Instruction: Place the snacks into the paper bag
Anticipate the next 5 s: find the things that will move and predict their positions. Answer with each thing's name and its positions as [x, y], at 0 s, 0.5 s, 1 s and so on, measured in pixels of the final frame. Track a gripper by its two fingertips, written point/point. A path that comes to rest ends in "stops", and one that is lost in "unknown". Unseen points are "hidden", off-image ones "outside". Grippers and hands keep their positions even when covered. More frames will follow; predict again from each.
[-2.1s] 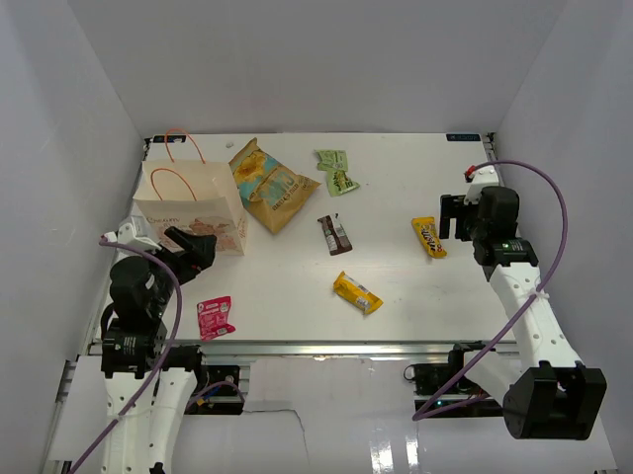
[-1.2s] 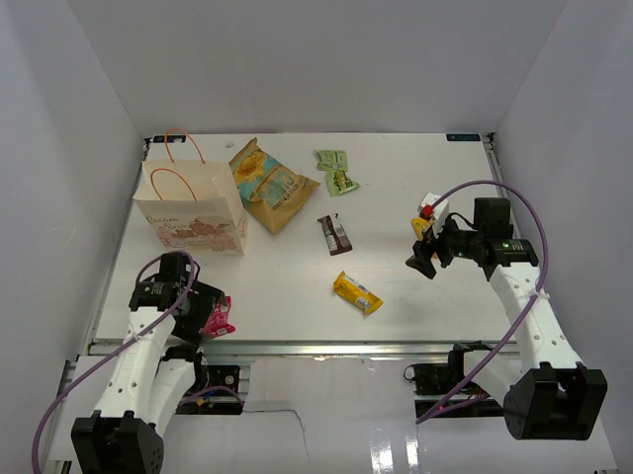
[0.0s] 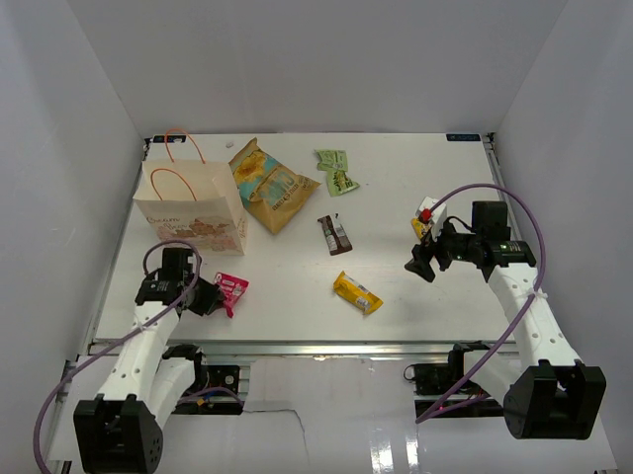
pink snack packet: [228, 292] [251, 246] [231, 150] [209, 146] [199, 167] [193, 191] hidden hidden hidden hidden hidden
paper bag with orange handles: [193, 207] [193, 207] [193, 207] [192, 208] [187, 209] [183, 210] stops
yellow snack bar: [357, 293] [357, 293] [357, 293] [357, 293] [357, 293] [357, 293] [357, 293] [358, 292] [355, 284] [350, 274] [340, 271]
robot's left gripper: [221, 302]/[224, 298] [243, 254]/[246, 253] [219, 150]/[223, 149] [196, 154]/[200, 152] [185, 169]/[189, 167] [176, 175]/[193, 166] [193, 169]/[222, 161] [231, 215]/[249, 209] [281, 249]/[297, 236] [313, 274]/[333, 259] [329, 262]/[336, 256]
robot's right gripper: [405, 266]/[421, 240] [405, 262]/[420, 236] [404, 261]/[420, 235] [404, 260]/[420, 234] [399, 261]/[413, 235] [398, 262]/[412, 235] [370, 278]/[381, 252] [354, 302]/[367, 281] [363, 290]/[366, 285] [351, 279]/[354, 274] [344, 274]/[346, 268]

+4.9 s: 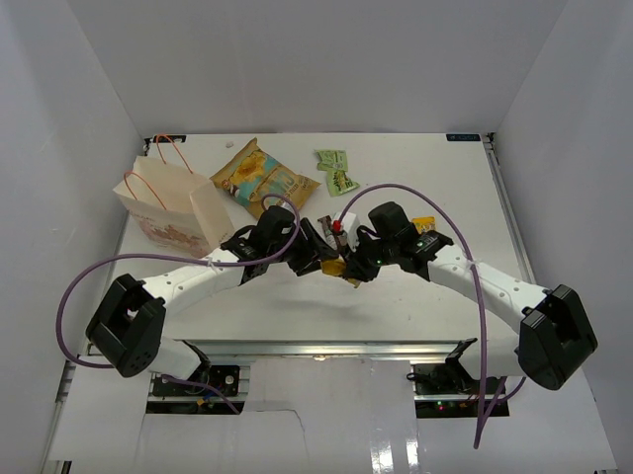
yellow snack bar: [341, 271] [334, 271] [280, 199] hidden hidden hidden hidden hidden hidden hidden hidden
yellow M&M's packet: [428, 237] [428, 237] [428, 237] [428, 237] [428, 237] [430, 236] [425, 236] [393, 241] [379, 243] [359, 233] [281, 184]
robot's left gripper: [325, 265]/[338, 255] [324, 260]/[328, 257] [265, 180]/[270, 178] [167, 168]/[173, 165] [153, 168]/[166, 163] [171, 169]/[204, 156] [263, 209]/[280, 199] [332, 236]/[350, 224] [362, 234]/[378, 225] [368, 231]/[371, 230] [274, 171]/[278, 170]
robot's right gripper: [344, 274]/[347, 268] [341, 283]/[351, 260] [368, 257]/[381, 229] [379, 253]/[394, 228] [391, 247]/[410, 225] [419, 250]/[445, 239] [431, 244]/[437, 242] [396, 248]/[399, 244] [379, 253]/[382, 248] [375, 255]/[383, 238] [377, 252]/[388, 229]

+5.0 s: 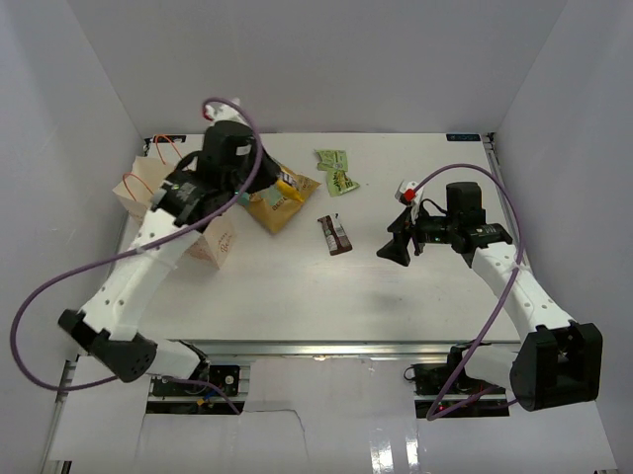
yellow M&M's packet: [282, 185] [206, 183] [177, 198] hidden hidden hidden hidden hidden hidden hidden hidden
brown snack bar: [334, 234] [334, 234] [334, 234] [334, 234] [335, 233] [345, 242] [340, 251] [312, 235] [233, 176] hidden [169, 208]
robot's left gripper: [273, 171]/[278, 169] [165, 172]/[170, 170] [151, 178]/[177, 170] [186, 169]/[218, 156] [247, 223]/[264, 209] [296, 242]/[315, 226] [322, 246]/[340, 232] [327, 242]/[331, 239] [234, 156]/[240, 153] [155, 155]/[163, 152] [142, 161]/[178, 148]
robot's right gripper: [377, 252]/[388, 229] [377, 252]/[388, 230] [366, 258]/[377, 237] [333, 237]/[353, 225] [331, 237]/[342, 232] [346, 248]/[350, 244] [334, 253]/[337, 247] [331, 258]/[338, 240] [349, 244]/[357, 221] [351, 244]/[359, 222] [347, 214]/[364, 200]

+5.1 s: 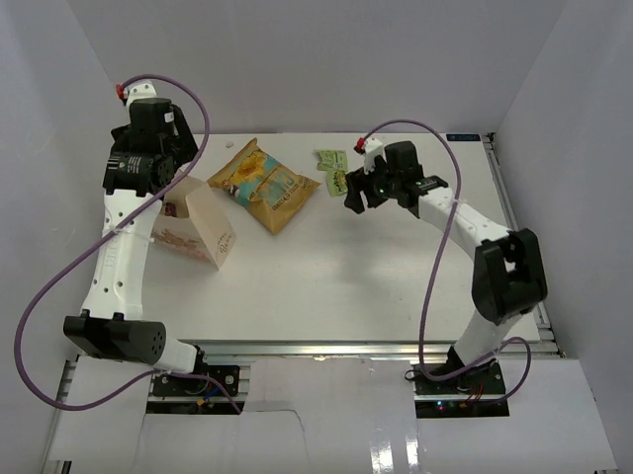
green snack packet: [341, 183] [343, 187] [346, 196] [354, 215] [351, 235] [346, 236] [333, 236] [249, 183] hidden [183, 204] hidden
robot's left gripper: [147, 160]/[183, 148] [193, 182]/[223, 174] [229, 213]/[250, 200] [293, 242]/[312, 229] [336, 252]/[354, 243] [351, 247]/[354, 245] [340, 248]/[340, 248] [247, 191]/[247, 191] [175, 184]/[175, 184] [170, 184]/[198, 172] [208, 210]/[232, 200]
robot's right gripper: [346, 204]/[365, 192] [338, 180]/[358, 174] [342, 187]/[349, 185] [350, 211]/[354, 208] [346, 231]/[349, 229] [345, 231]/[347, 229] [341, 232]/[351, 223] [347, 216]/[358, 202] [348, 218]/[361, 203] [341, 198]/[359, 187] [329, 170]/[351, 165]

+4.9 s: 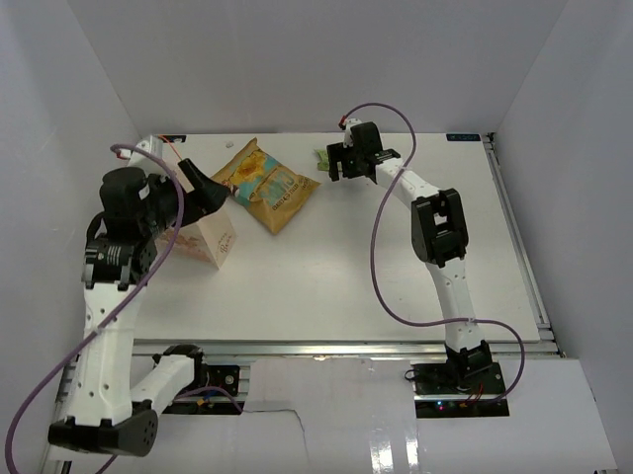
green snack packet: [331, 160] hidden [329, 159] [340, 172] [358, 227] [359, 243] [358, 257] [354, 260] [348, 260] [264, 192] [199, 182]
robot's left gripper: [201, 199]/[228, 188] [216, 218]/[238, 207] [220, 220]/[240, 208] [234, 231]/[250, 217] [292, 251]/[308, 238] [322, 278]/[340, 260] [335, 273]/[353, 256] [337, 270]/[351, 256] [347, 260]/[347, 260] [286, 191]/[286, 191] [170, 172]/[170, 172]
robot's right gripper: [331, 174]/[354, 169] [314, 150]/[335, 148] [319, 158]/[332, 158] [335, 169]/[338, 168] [360, 232]/[361, 232] [357, 244]/[358, 243] [354, 259]/[354, 258] [351, 262]/[352, 261] [349, 269]/[351, 259] [356, 251]/[363, 227] [356, 257]/[364, 235]

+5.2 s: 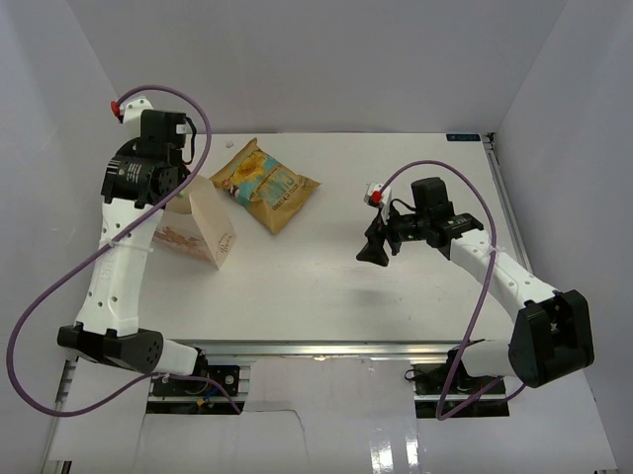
tan and teal chips bag: [266, 185] [266, 185] [266, 185] [273, 184] [307, 180] [365, 176] [361, 207] [359, 235] [354, 248] [347, 250] [339, 242]
robot's left gripper: [160, 174]/[160, 174] [153, 175]/[185, 160] [195, 205]/[223, 193] [211, 218]/[232, 205] [228, 214]/[248, 199] [278, 207]/[301, 197] [298, 193]/[321, 184] [325, 216]/[350, 223] [330, 198]/[352, 225] [358, 228]/[361, 235] [333, 213]/[333, 213]
robot's right gripper: [357, 256]/[365, 234] [332, 241]/[346, 227] [284, 219]/[300, 228] [284, 214]/[285, 215] [330, 199]/[330, 199] [378, 199]/[378, 199] [396, 201]/[396, 200] [386, 214]/[386, 212] [383, 224]/[383, 223] [381, 226]/[381, 225] [379, 225]/[389, 189]

